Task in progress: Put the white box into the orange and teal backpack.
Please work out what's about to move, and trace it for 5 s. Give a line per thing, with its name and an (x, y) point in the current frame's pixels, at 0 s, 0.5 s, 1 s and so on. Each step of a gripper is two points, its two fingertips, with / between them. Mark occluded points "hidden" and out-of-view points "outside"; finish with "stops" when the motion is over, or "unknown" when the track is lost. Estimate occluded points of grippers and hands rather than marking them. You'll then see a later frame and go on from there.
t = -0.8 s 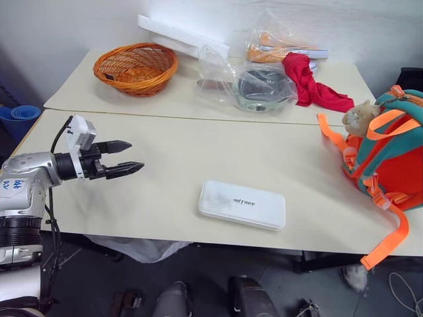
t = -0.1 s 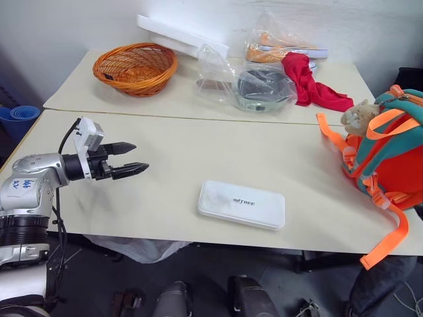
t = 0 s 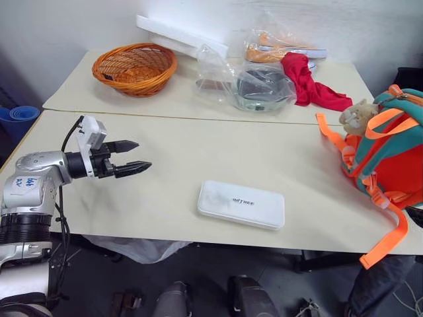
white box: (242, 205) (243, 202) (244, 200) (245, 199) (241, 195) (221, 175) (207, 144) (204, 112) (209, 106) (232, 110) (265, 126)
orange and teal backpack: (393, 151) (393, 151) (393, 151) (393, 151) (393, 151) (393, 151) (387, 147) (378, 141) (356, 160) (346, 178) (355, 184)
beige plush zipper charm: (360, 119) (360, 119) (360, 119) (360, 119) (360, 119) (360, 119) (353, 117) (340, 114) (307, 143) (295, 166) (309, 175)
left gripper: (152, 164)/(139, 145) (169, 179)/(161, 165) (186, 193)/(182, 186) (197, 201)/(195, 200) (218, 198)/(214, 200) (212, 177)/(208, 180) (196, 147)/(192, 150) (190, 118)/(187, 122) (192, 114)/(189, 117) (210, 119)/(206, 119) (242, 134)/(239, 129)
right gripper: (405, 208)/(409, 206) (359, 203)/(362, 202) (313, 199)/(316, 197) (285, 196)/(287, 195) (280, 196)/(282, 194) (321, 190)/(336, 186) (338, 173)/(358, 169) (317, 152)/(332, 149) (303, 184)/(317, 179) (313, 217)/(325, 213) (318, 218)/(328, 215)

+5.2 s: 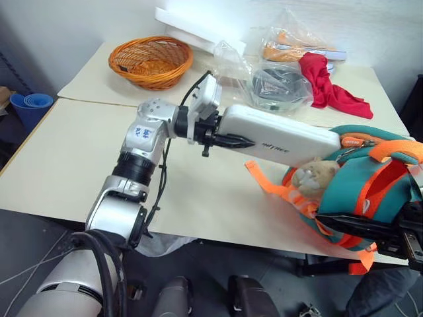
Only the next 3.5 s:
white box: (279, 137) (286, 115) (297, 140) hidden hidden hidden hidden hidden
beige plush zipper charm: (315, 178) (309, 173) (324, 185) (323, 184) (318, 173) (313, 162) (286, 168) (255, 178)
left gripper: (256, 143)/(254, 135) (258, 124)/(256, 118) (268, 145)/(268, 136) (282, 156)/(284, 141) (286, 161)/(289, 138) (289, 166)/(295, 134) (278, 171)/(282, 150) (248, 174)/(252, 167)
right gripper: (315, 216)/(325, 213) (316, 223)/(327, 219) (324, 219)/(334, 216) (320, 217)/(330, 214) (313, 213)/(324, 211) (307, 210)/(319, 208) (321, 209)/(330, 206) (339, 208)/(346, 204)

